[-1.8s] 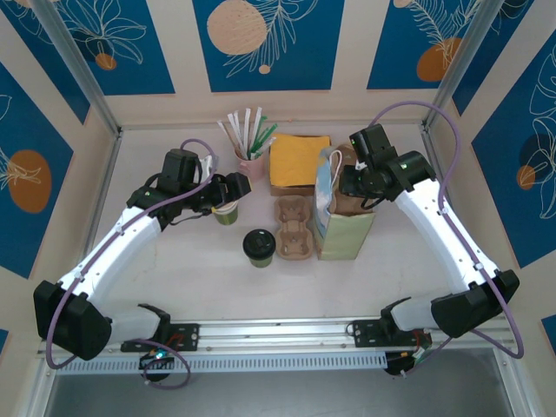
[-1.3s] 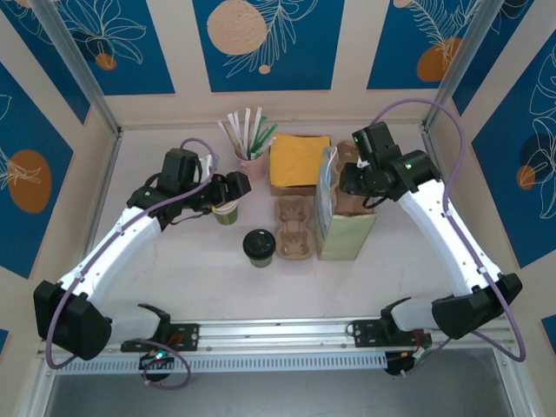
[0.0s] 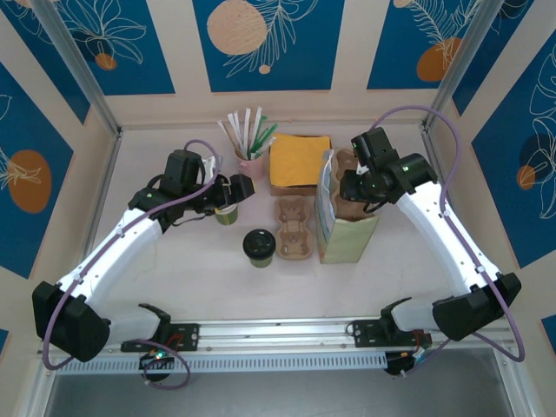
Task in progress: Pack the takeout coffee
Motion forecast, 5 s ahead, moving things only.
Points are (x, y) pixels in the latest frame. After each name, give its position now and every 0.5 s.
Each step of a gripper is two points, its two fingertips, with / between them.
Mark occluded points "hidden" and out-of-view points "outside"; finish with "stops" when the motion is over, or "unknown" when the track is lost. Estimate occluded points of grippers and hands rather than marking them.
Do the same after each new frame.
brown pulp cup carrier: (353, 184) (351, 188) (350, 191) (351, 197) (351, 199) (351, 200) (351, 201) (351, 203) (350, 205) (350, 206) (349, 209)
robot's right gripper: (348, 190)/(359, 191) (347, 193)/(357, 194) (345, 201)/(355, 201) (346, 205)/(356, 205) (345, 208)/(355, 208) (344, 210)/(355, 210) (343, 213)/(353, 213) (342, 215)/(352, 215) (341, 218)/(351, 218) (339, 220)/(349, 220) (339, 223)/(349, 223)

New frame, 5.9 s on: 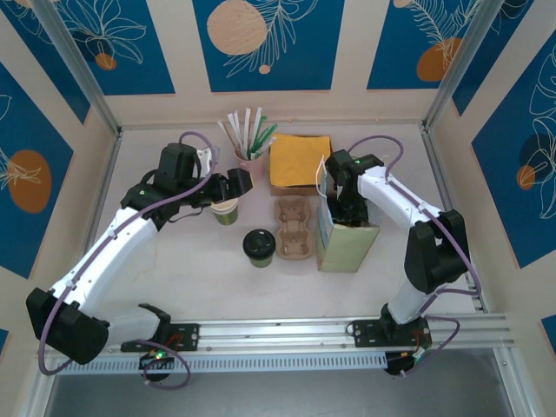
green paper bag: (346, 220) (344, 218) (341, 217) (342, 214) (343, 212) (344, 209) (345, 206) stops
brown pulp cup carrier: (347, 213) (343, 215) (340, 217) stops
robot's left gripper: (227, 192)/(252, 183) (227, 191)/(251, 183) (226, 191)/(251, 183) (227, 191)/(251, 183) (227, 191)/(251, 183) (227, 191)/(251, 183) (227, 191)/(251, 183) (231, 191)/(255, 183) (234, 192)/(258, 185) (235, 193)/(259, 186) (238, 194)/(262, 188)
robot's right gripper: (337, 227)/(347, 227) (334, 229)/(345, 229) (333, 230)/(343, 230) (332, 231)/(345, 231) (333, 234)/(348, 234) (335, 228)/(351, 228) (336, 218)/(353, 219) (336, 216)/(354, 217) (336, 211)/(354, 213) (337, 208)/(355, 209) (339, 200)/(357, 202)

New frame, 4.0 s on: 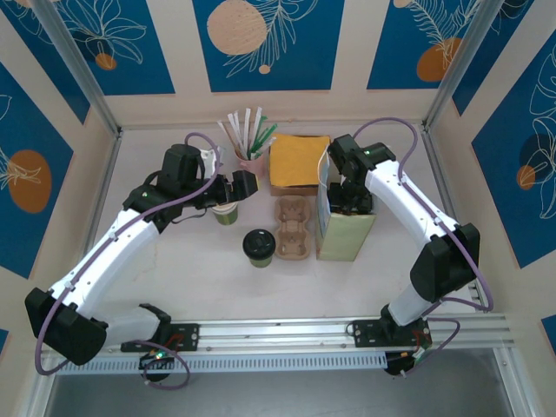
robot's left gripper: (234, 192)/(258, 185) (235, 193)/(259, 186) (238, 195)/(262, 188) (242, 195)/(267, 191) (247, 200)/(273, 198) (253, 195)/(282, 195) (259, 181)/(290, 180) (270, 179)/(299, 180) (288, 178)/(315, 181) (299, 181)/(323, 184) (303, 179)/(323, 182)
robot's right gripper: (336, 211)/(354, 213) (337, 208)/(355, 209) (339, 200)/(357, 202) (342, 192)/(360, 195) (345, 188)/(363, 190) (348, 183)/(366, 186) (347, 179)/(365, 182) (352, 177)/(370, 181) (373, 177)/(392, 182) (369, 188)/(382, 192) (374, 191)/(380, 192)

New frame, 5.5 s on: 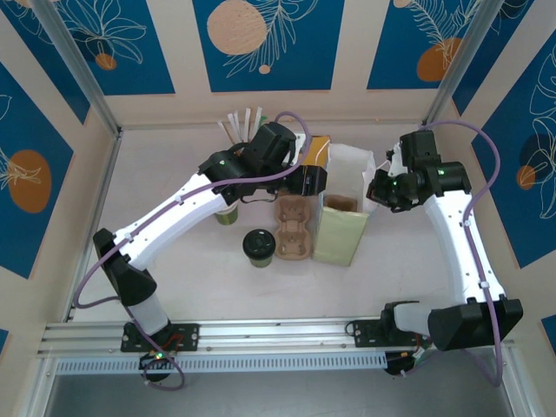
green paper bag: (344, 202) (343, 212) (342, 218) stops
brown pulp cup carrier: (337, 222) (334, 229) (333, 234) stops
robot's left gripper: (303, 179)/(323, 182) (304, 179)/(324, 181) (304, 179)/(326, 182) (300, 181)/(325, 185) (297, 179)/(323, 184) (296, 179)/(323, 183) (283, 170)/(313, 175) (252, 159)/(283, 159) (235, 168)/(264, 166) (208, 185)/(239, 181) (173, 216)/(208, 211)
robot's right gripper: (372, 195)/(373, 195) (370, 204)/(370, 204) (363, 204)/(375, 208) (365, 193)/(379, 197) (368, 181)/(384, 184) (358, 179)/(374, 180) (345, 178)/(362, 178) (332, 175)/(349, 174) (320, 164)/(337, 164) (277, 170)/(294, 167) (256, 197)/(273, 192)

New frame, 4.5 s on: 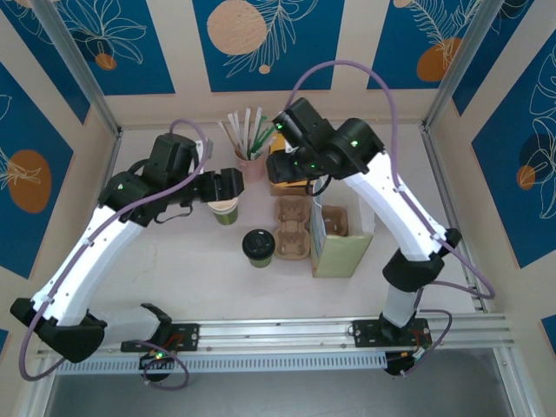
robot's left gripper: (207, 185)/(238, 182) (173, 217)/(208, 211) (166, 246)/(200, 240) (166, 253)/(200, 247) (165, 257)/(198, 251) stops
robot's right gripper: (276, 171)/(293, 167) (255, 197)/(273, 192) (250, 214)/(270, 209) (248, 227)/(272, 221) (246, 238)/(277, 230) (245, 243)/(276, 235) (244, 244)/(272, 236) (247, 246)/(274, 237) stops

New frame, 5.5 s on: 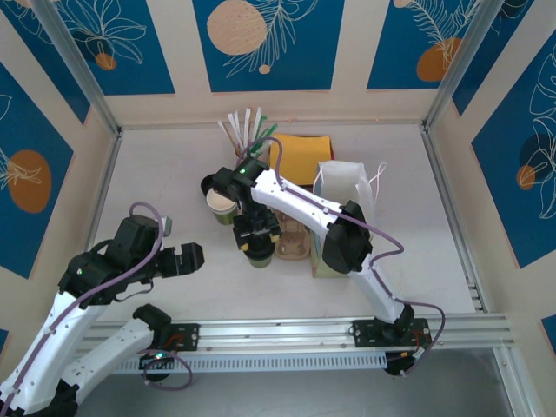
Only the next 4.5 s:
green cup with black lid: (259, 248) (250, 239) (246, 228) (254, 216) (266, 208) (278, 213) (291, 217) (304, 218) (320, 217) (335, 217)
robot's left gripper: (166, 260)/(199, 254) (167, 259)/(200, 253) (173, 254)/(205, 249) (180, 250)/(211, 245) (191, 242)/(221, 237) (199, 229)/(229, 224) (204, 220)/(234, 216) (206, 218)/(236, 214) (208, 216)/(237, 212) (210, 214)/(240, 210)
robot's right gripper: (251, 247)/(272, 240) (242, 239)/(264, 232) (238, 227)/(259, 222) (246, 215)/(268, 211) (261, 208)/(284, 205) (274, 209)/(297, 206) (288, 215)/(311, 213) (302, 218)/(326, 217) (321, 217)/(344, 217) (343, 218)/(365, 219)

